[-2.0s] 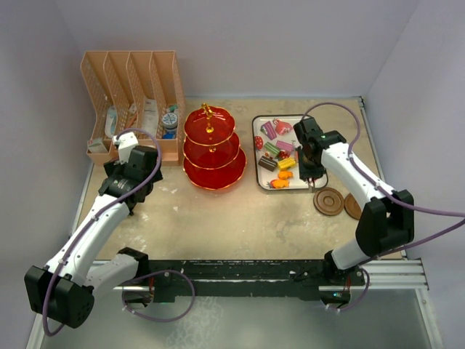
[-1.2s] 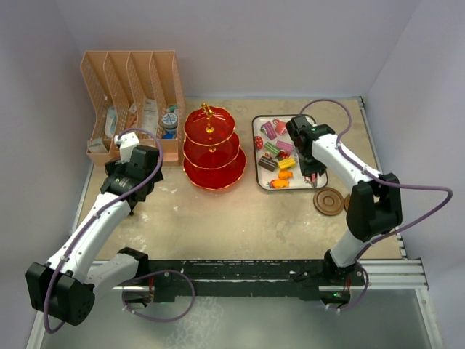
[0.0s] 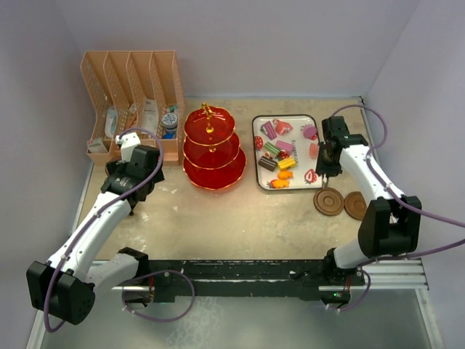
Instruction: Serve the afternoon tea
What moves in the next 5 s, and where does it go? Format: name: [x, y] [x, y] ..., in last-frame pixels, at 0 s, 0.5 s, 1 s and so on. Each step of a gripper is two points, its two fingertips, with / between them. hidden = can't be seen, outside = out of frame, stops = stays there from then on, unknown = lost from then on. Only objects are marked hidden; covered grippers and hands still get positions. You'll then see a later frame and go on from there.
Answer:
metal serving tongs: [324, 164] [316, 162] [310, 160] [307, 159] [306, 158] [308, 158] [311, 159] [309, 160] [308, 160] [312, 161] [311, 157]
coral pink cupcake: [314, 151] [306, 149] [299, 147] [298, 147] [301, 146] [302, 146] [302, 147] [301, 146] [299, 142] [301, 142] [301, 137]
robot's right gripper: [321, 174]/[326, 175] [314, 175]/[319, 175] [306, 171]/[311, 171] [298, 169]/[307, 169] [301, 170]/[309, 171] [304, 167]/[313, 168] [305, 170]/[315, 173] [299, 169]/[308, 172] [301, 170]/[309, 173] [307, 171]/[311, 172] [305, 170]/[313, 172]

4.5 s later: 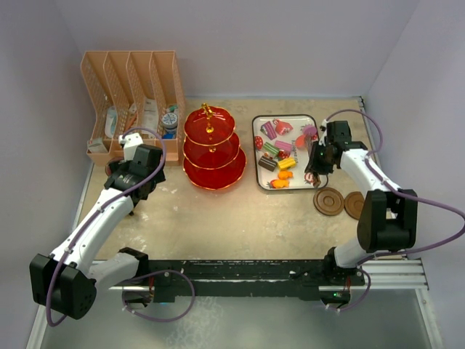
metal serving tongs: [312, 161] [311, 157] [310, 153] [301, 149] [287, 163] [270, 179] [265, 193] [249, 204] [232, 202] [216, 199] [210, 198]
coral pink cupcake: [301, 142] [301, 137] [300, 131] [290, 126] [272, 137] [251, 151] [246, 166] hidden hidden [201, 176] [198, 174]
robot's left gripper: [125, 182]/[152, 174] [125, 182]/[152, 174] [125, 182]/[151, 174] [124, 182]/[151, 174] [120, 181]/[147, 172] [117, 181]/[144, 170] [114, 181]/[142, 170] stops
robot's right gripper: [307, 171]/[311, 172] [305, 170]/[313, 172] [306, 171]/[310, 172] [293, 156]/[297, 156] [281, 171]/[285, 170] [270, 190]/[274, 189] [267, 204]/[271, 202] [251, 216]/[254, 213] [236, 210]/[239, 207] [228, 204]/[231, 201] [223, 202]/[226, 199]

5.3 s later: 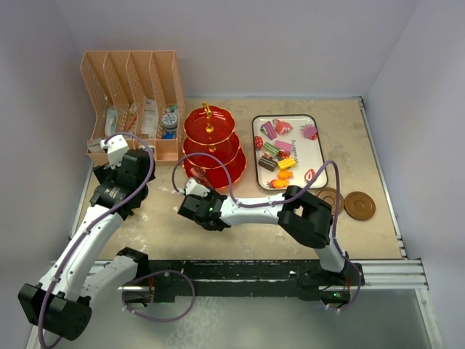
metal serving tongs: [209, 197] [208, 194] [209, 193] [209, 192] [208, 193] [207, 195] [207, 196] [209, 196] [209, 195] [212, 197] [220, 204]
robot's right gripper: [223, 202]/[226, 198] [214, 207]/[220, 199] [211, 204]/[218, 197] [210, 205]/[216, 200] [210, 205]/[214, 201] [218, 203]/[222, 200] [213, 207]/[218, 203] [216, 207]/[221, 201] [219, 206]/[224, 200] [215, 207]/[221, 200] [210, 216]/[215, 211]

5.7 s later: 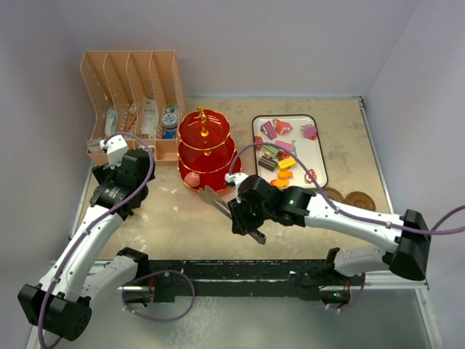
metal serving tongs: [232, 214] [252, 213] [269, 197] [301, 174] [307, 161] [312, 147] [317, 144] [322, 158] [327, 160] [327, 160] [322, 158]
purple cupcake: [310, 132] [310, 132] [310, 132] [310, 132] [309, 132] [308, 132] [308, 134] [308, 141] stops
robot's right gripper: [233, 230]/[239, 226] [250, 227]/[256, 224] [265, 211]/[271, 209] [293, 185]/[299, 186] [304, 167]/[312, 169] [310, 145]/[317, 148] [307, 152]/[314, 154] [310, 175]/[317, 177] [314, 167]/[323, 170] stops

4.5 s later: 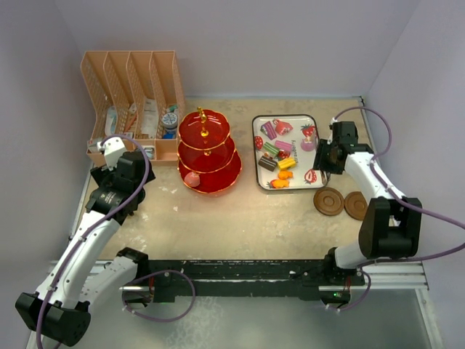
metal serving tongs: [327, 160] [321, 158] [317, 156] [314, 155] [312, 155] [310, 155] [308, 156] [307, 156] [307, 156] [303, 152] [290, 162]
purple cupcake: [307, 144] [307, 144] [305, 144] [302, 143] [302, 143] [302, 142] [302, 142] [302, 142] [302, 140] [296, 131] [279, 139]
robot's right gripper: [315, 168]/[327, 171] [314, 169]/[326, 171] [312, 167]/[324, 169] [310, 166]/[322, 168] [308, 164]/[320, 165] [304, 168]/[316, 169] [305, 167]/[315, 168] [304, 167]/[314, 167] [305, 169]/[312, 169] [307, 157]/[313, 158] [276, 179]/[283, 179]

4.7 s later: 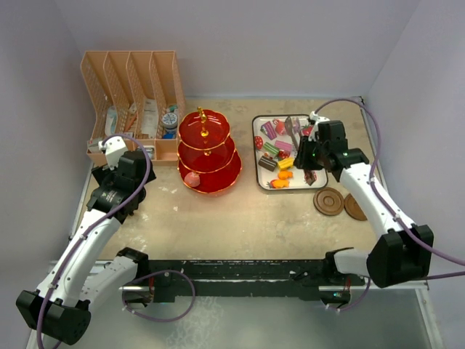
metal serving tongs: [302, 151] [282, 169] [263, 188] [251, 191] [242, 187] [233, 184] [229, 178] [225, 173] [227, 177] [233, 191] [237, 201]
purple cupcake: [294, 127] [269, 147] [244, 167] [234, 171] [228, 168] [223, 165] [219, 161] [215, 157] [215, 160] [217, 172] [217, 180]
robot's right gripper: [295, 163]/[302, 163] [275, 186]/[281, 185] [262, 203]/[267, 202] [246, 214]/[251, 212] [240, 204]/[245, 202] [229, 193]/[235, 192] [227, 186]/[233, 185] [220, 182]/[225, 181] [223, 189]/[228, 187] [230, 202]/[235, 200] [235, 211]/[240, 209]

